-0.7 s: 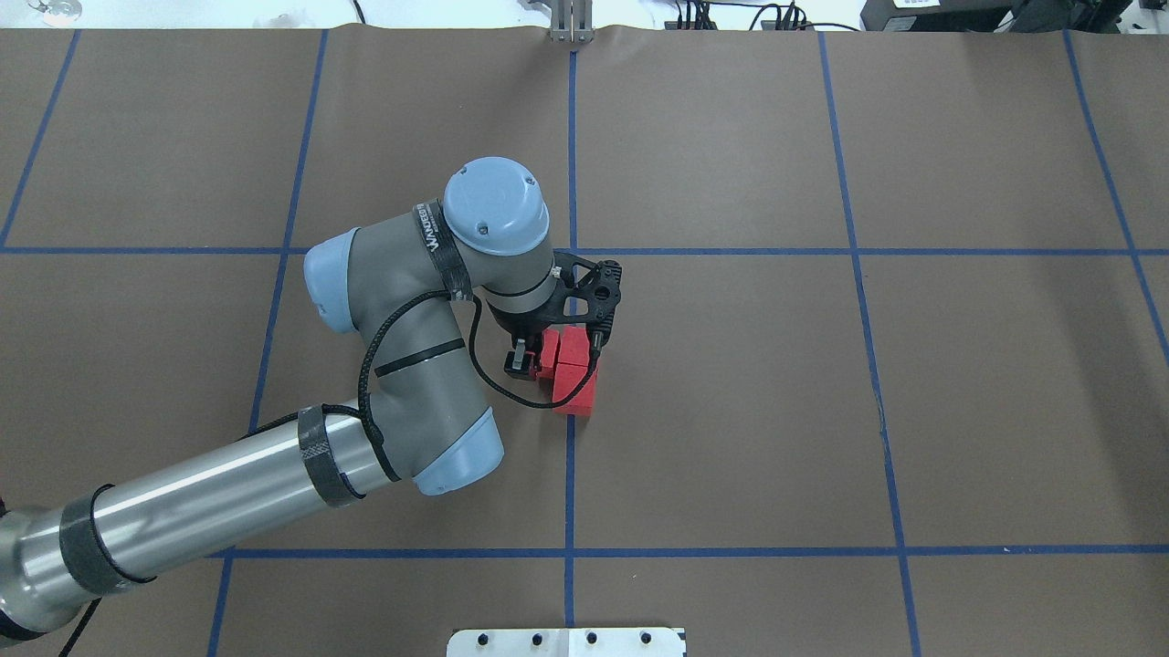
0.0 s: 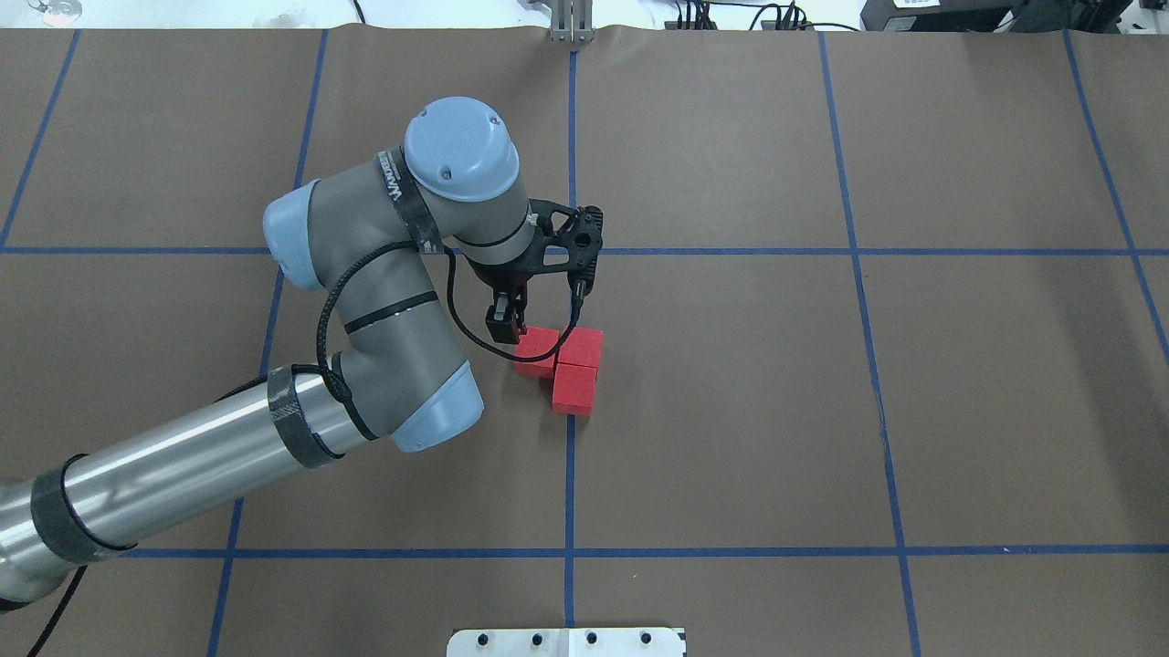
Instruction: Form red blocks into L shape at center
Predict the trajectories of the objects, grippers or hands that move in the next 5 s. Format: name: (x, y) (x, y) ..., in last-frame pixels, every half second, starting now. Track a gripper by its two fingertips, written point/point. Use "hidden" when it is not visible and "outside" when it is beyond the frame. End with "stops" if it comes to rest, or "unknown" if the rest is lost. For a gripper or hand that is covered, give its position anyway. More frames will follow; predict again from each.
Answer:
robot's left gripper: (533, 265)/(520, 331) (393, 167)/(392, 232) (130, 130)/(165, 183) outside outside outside outside outside stops

